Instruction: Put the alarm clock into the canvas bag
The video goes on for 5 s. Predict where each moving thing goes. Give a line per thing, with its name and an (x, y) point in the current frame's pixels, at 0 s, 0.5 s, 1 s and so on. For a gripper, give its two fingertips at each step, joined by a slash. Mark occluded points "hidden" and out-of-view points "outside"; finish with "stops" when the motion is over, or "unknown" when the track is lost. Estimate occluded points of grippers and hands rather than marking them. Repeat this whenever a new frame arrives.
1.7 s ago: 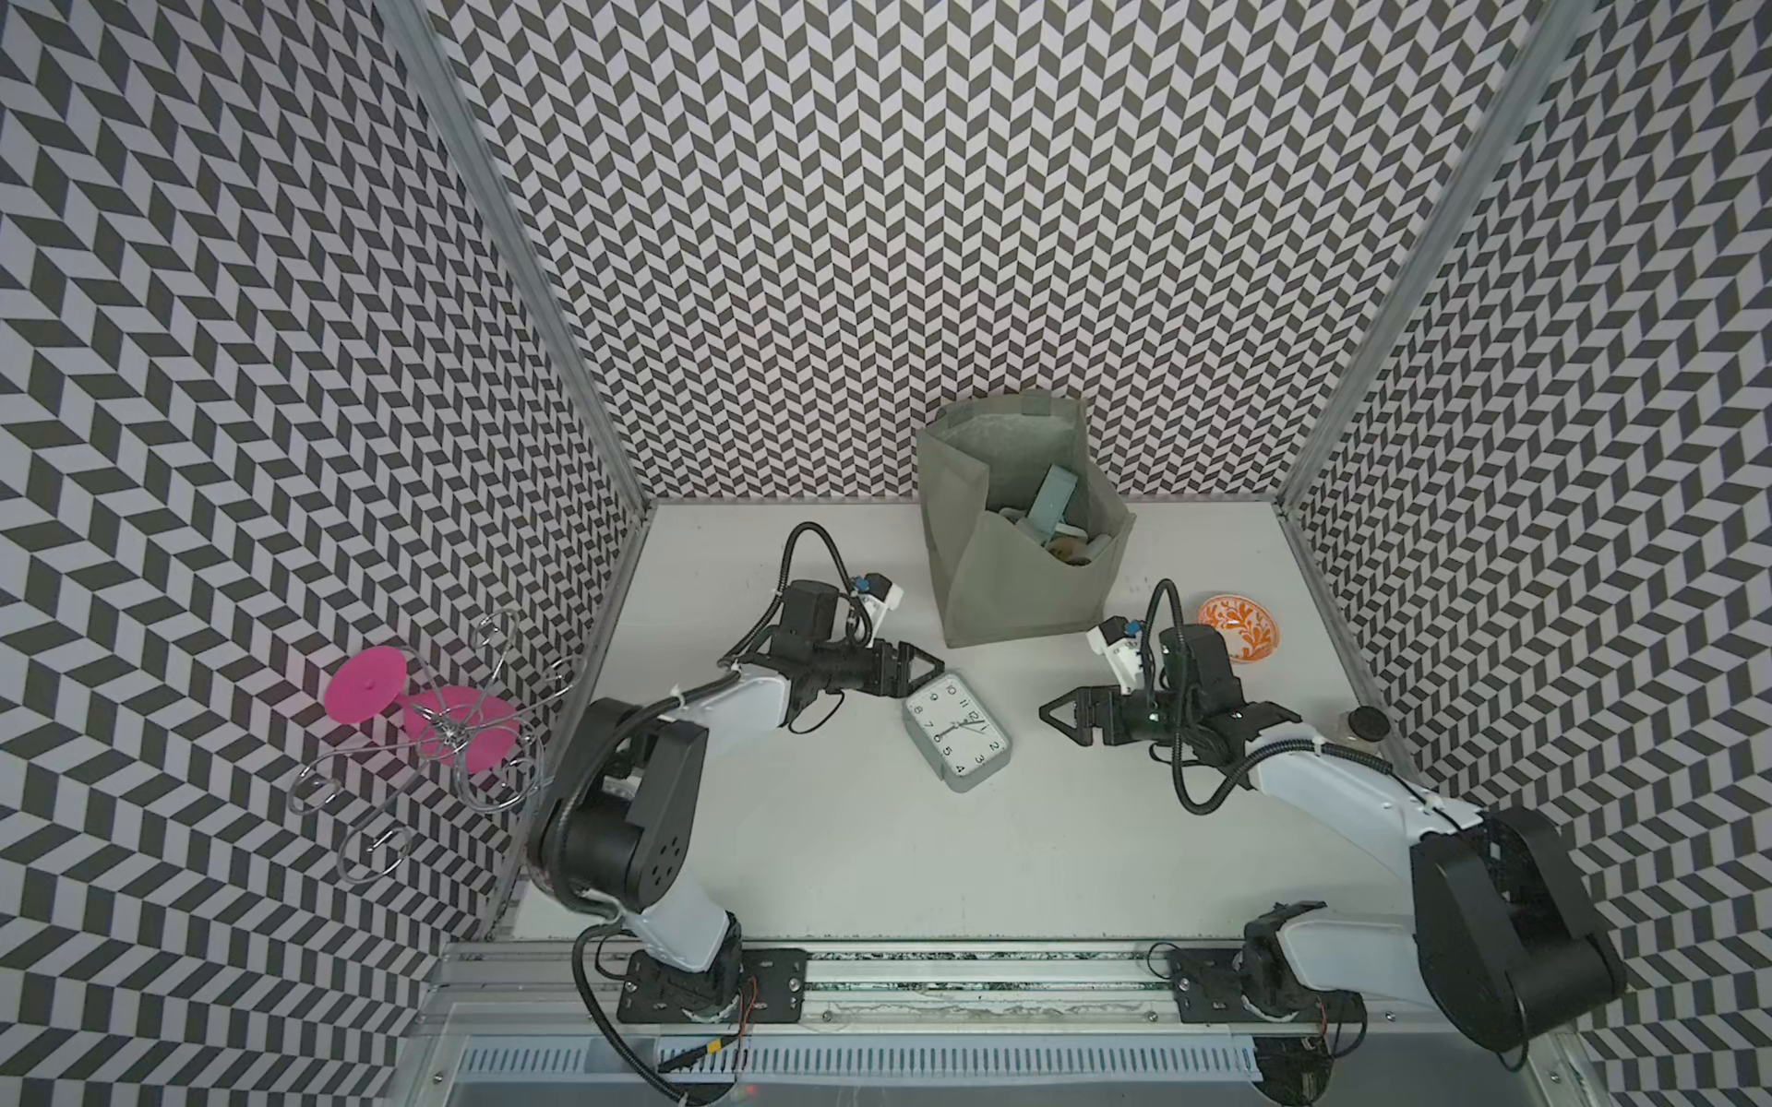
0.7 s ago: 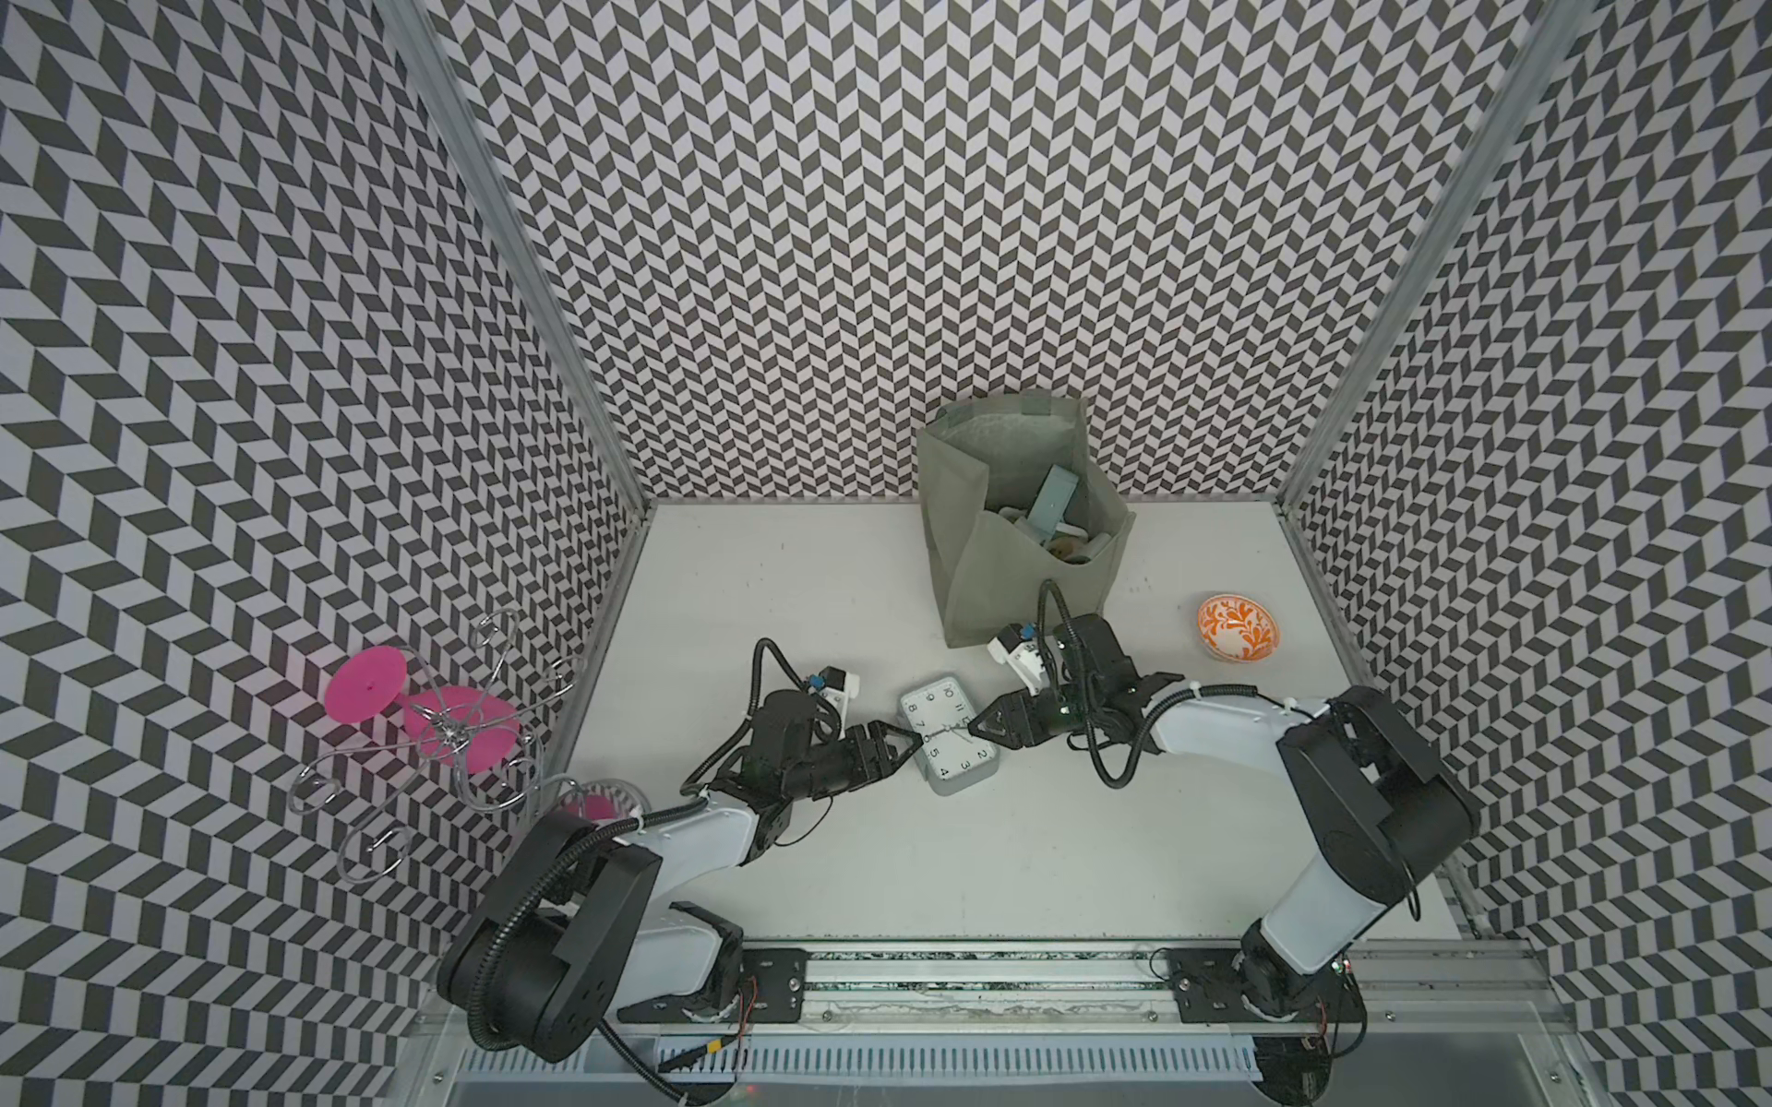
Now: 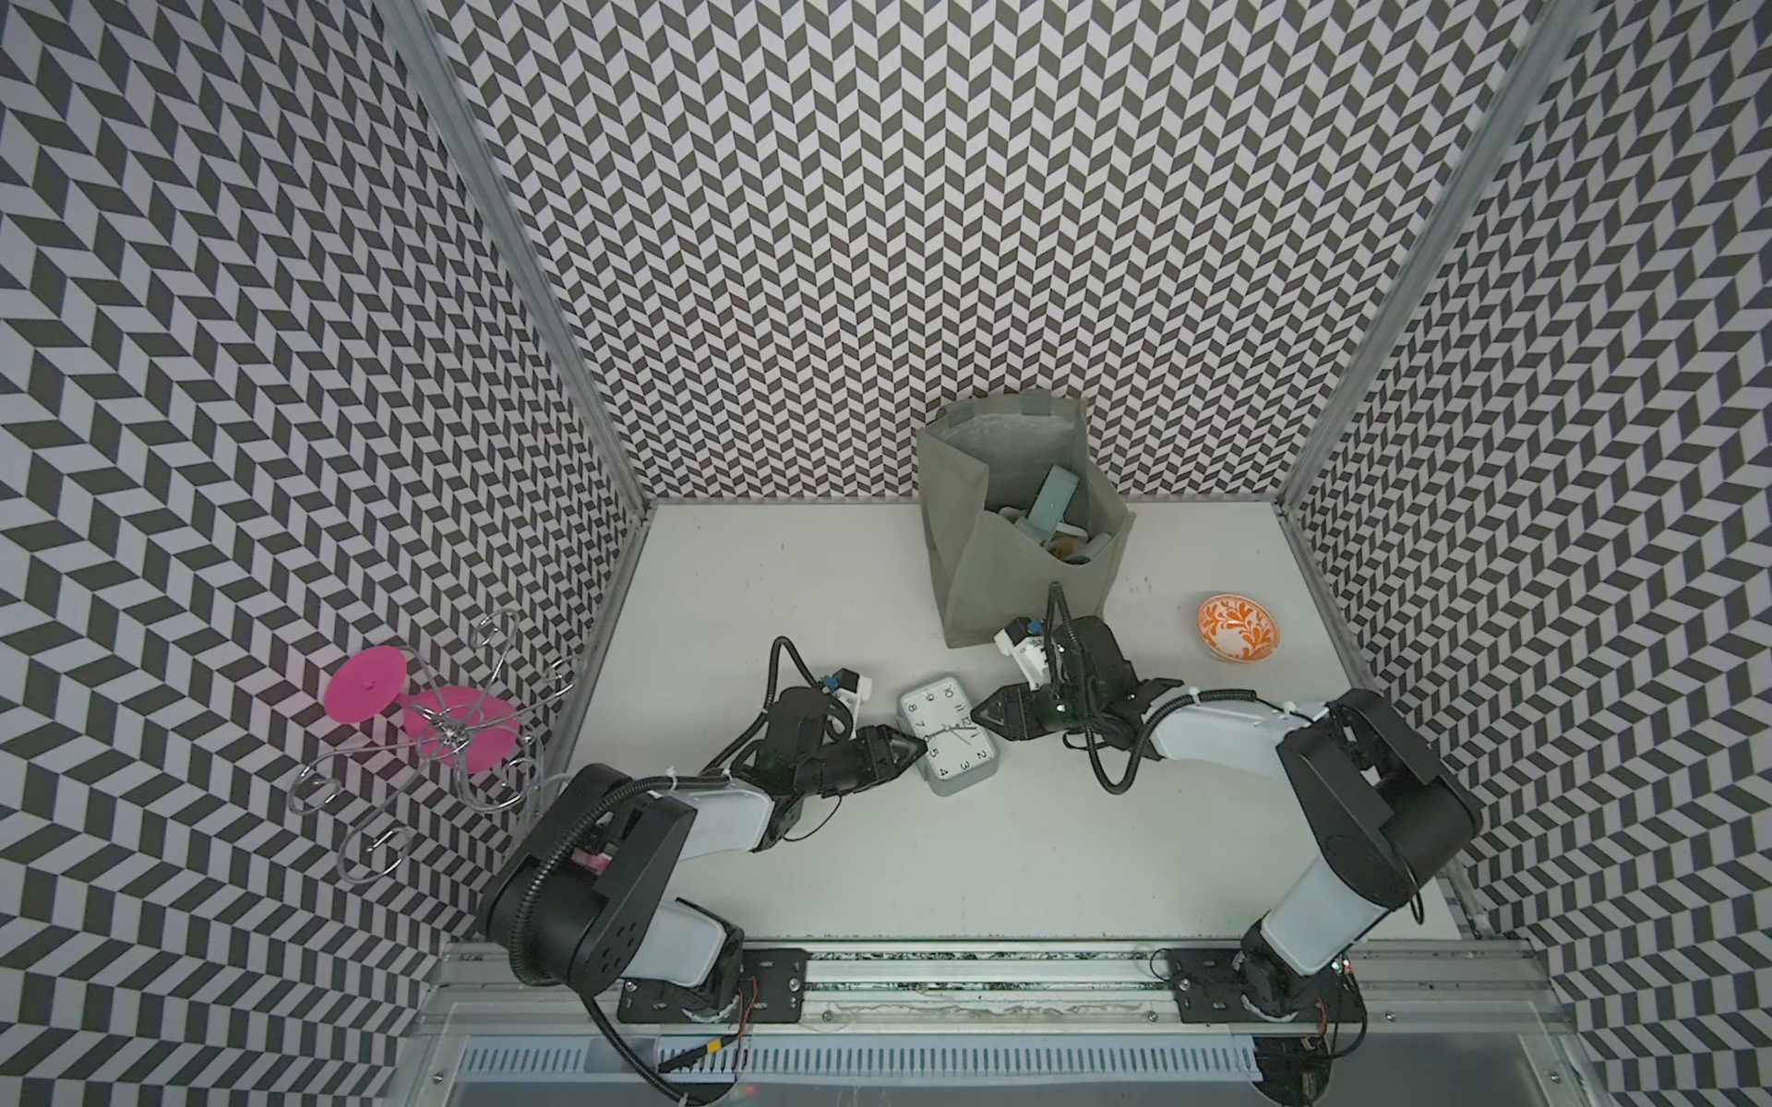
robot's left gripper: (911, 755)/(927, 748) (917, 746)/(930, 740) (936, 719)/(947, 715) (978, 713)/(990, 712) (974, 658)/(1019, 669) (940, 673)/(999, 689) (913, 689)/(979, 702) (897, 721)/(967, 725) (904, 718)/(961, 719) (906, 711)/(946, 717) (897, 701)/(940, 708)
robot's right gripper: (970, 717)/(986, 713) (967, 719)/(981, 717) (978, 720)/(990, 721) (977, 739)/(987, 740) (1030, 722)/(1053, 721) (1047, 729)/(1077, 725) stops

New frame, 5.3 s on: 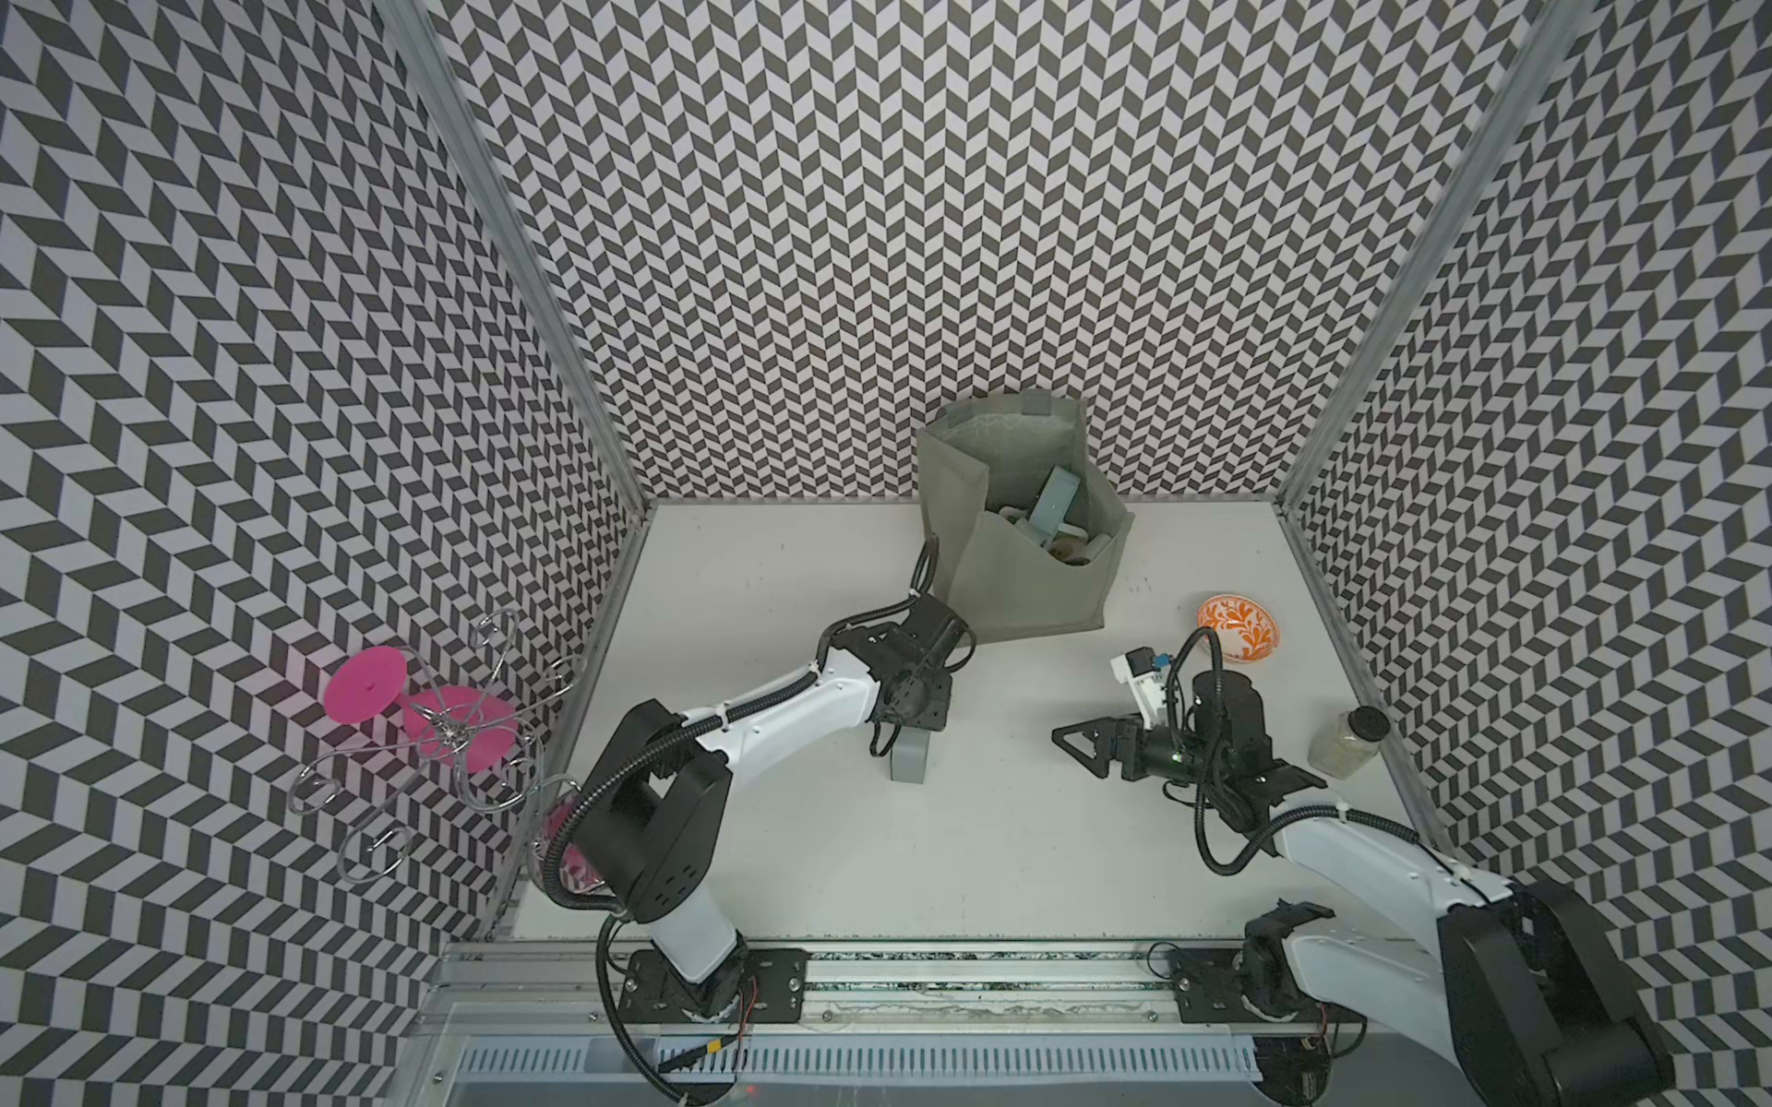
grey rectangular alarm clock: (916, 722) (914, 720) (911, 684) (921, 559) (968, 502) (1007, 446) (1023, 416) (1030, 446) (1024, 457) (1008, 473) (1014, 497)
robot's left gripper: (902, 702)/(935, 708) (908, 700)/(935, 705) (904, 664)/(933, 671) (899, 552)/(931, 557) (945, 497)/(977, 506) (986, 428)/(1013, 442) (996, 399)/(1019, 407) (1012, 432)/(1032, 433) (1003, 446)/(1023, 443) (982, 459)/(1005, 456) (936, 449)/(988, 446)
robot's right gripper: (1053, 735)/(1082, 730) (1054, 736)/(1082, 732) (1053, 739)/(1079, 734) (1055, 733)/(1079, 726) (1073, 679)/(1101, 668) (1132, 557)/(1183, 554) (1114, 466)/(1174, 461) (1085, 466)/(1133, 459) (1078, 466)/(1108, 461) (1104, 462)/(1107, 461) (1103, 462)/(1107, 461)

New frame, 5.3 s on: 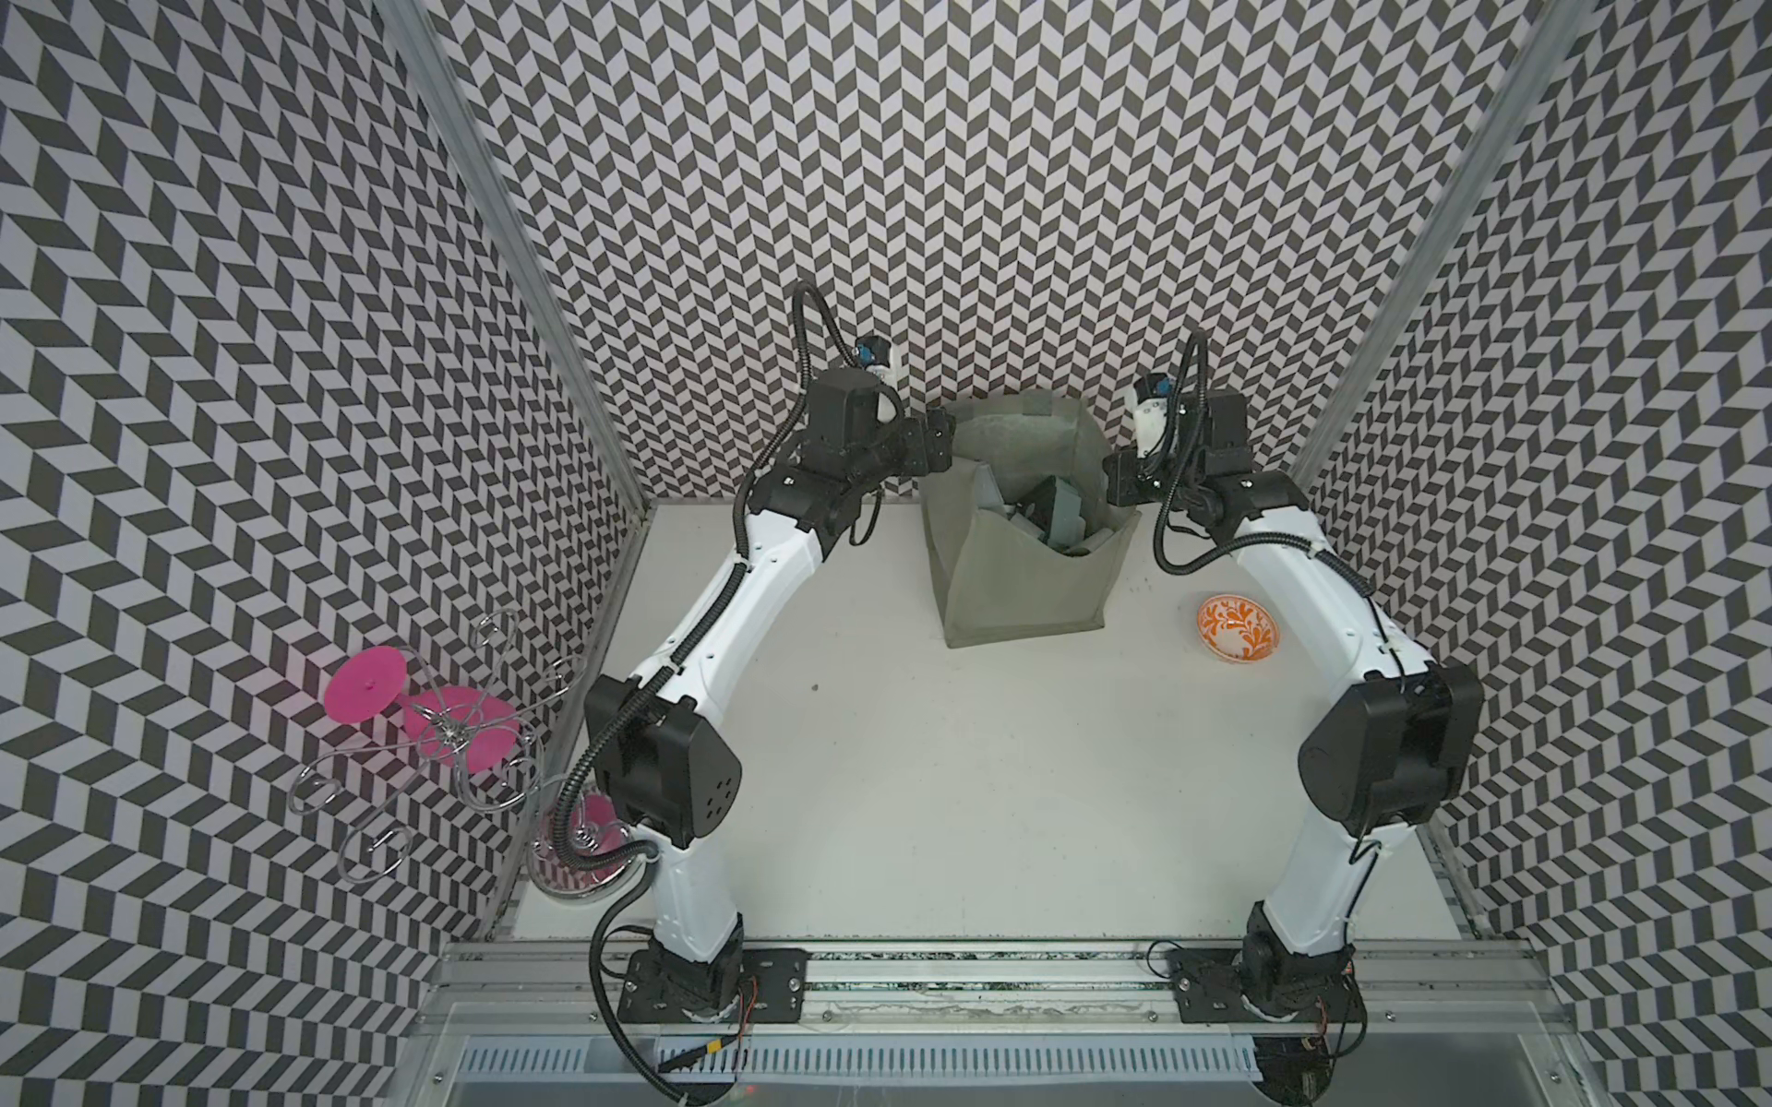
green canvas bag: (1024, 520) (1026, 519) (1028, 516) (1021, 516) (1003, 519) (991, 516) stops
robot's left gripper: (890, 422)/(950, 421) (913, 452)/(958, 450) (934, 440)/(935, 440) (934, 416)/(936, 416) (908, 432)/(909, 432) (867, 432)/(899, 428) (783, 505)/(851, 501) (740, 631)/(810, 628) (714, 647)/(785, 642) (697, 642)/(767, 634) (700, 641)/(769, 634)
robot's right gripper: (1108, 462)/(1111, 461) (1104, 463)/(1107, 463) (1104, 464)/(1107, 464) (1100, 467)/(1103, 467) (1088, 484)/(1091, 483) (1074, 486)/(1113, 482) (1146, 540)/(1212, 547) (1151, 618)/(1220, 622) stops

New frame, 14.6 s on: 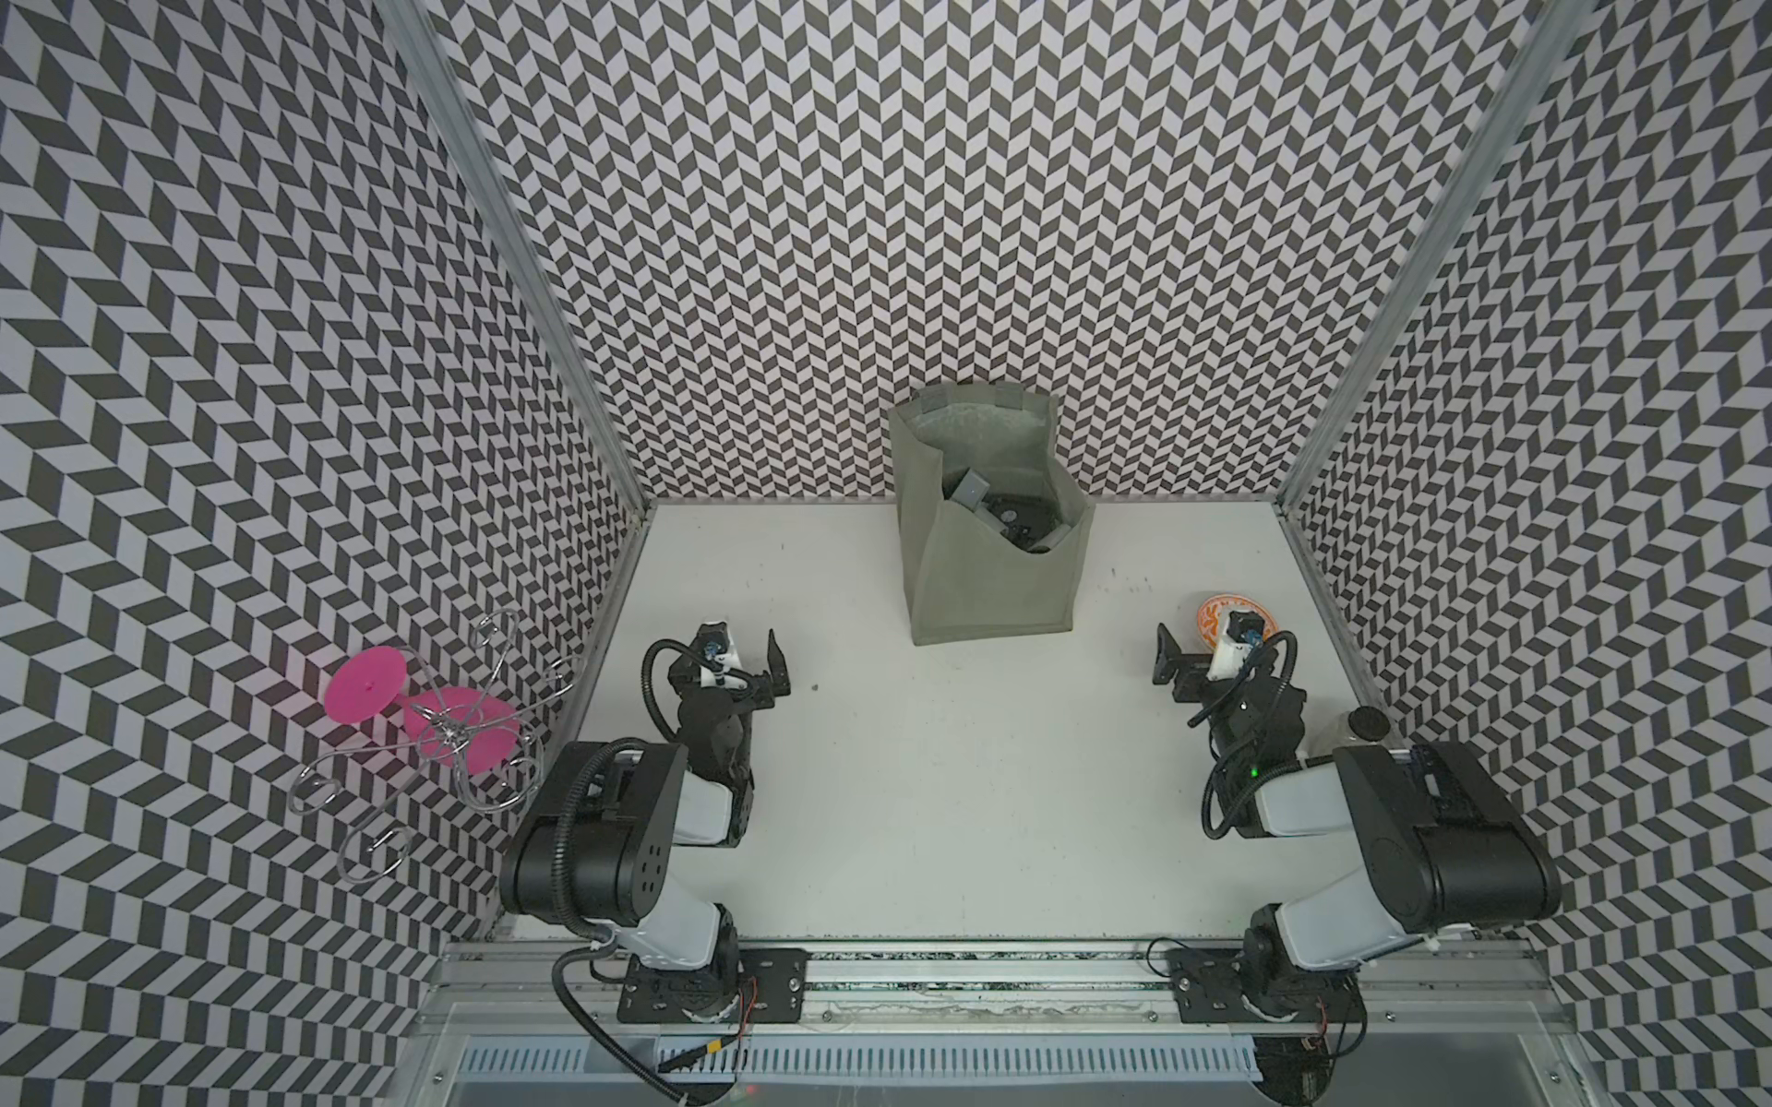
robot's right gripper: (1161, 626)/(1232, 626) (1161, 626)/(1232, 626) (1161, 626)/(1232, 626) (1161, 626)/(1232, 626) (1161, 626)/(1232, 626) (1161, 626)/(1232, 626) (1174, 656)/(1247, 658) (1168, 616)/(1240, 617) stops

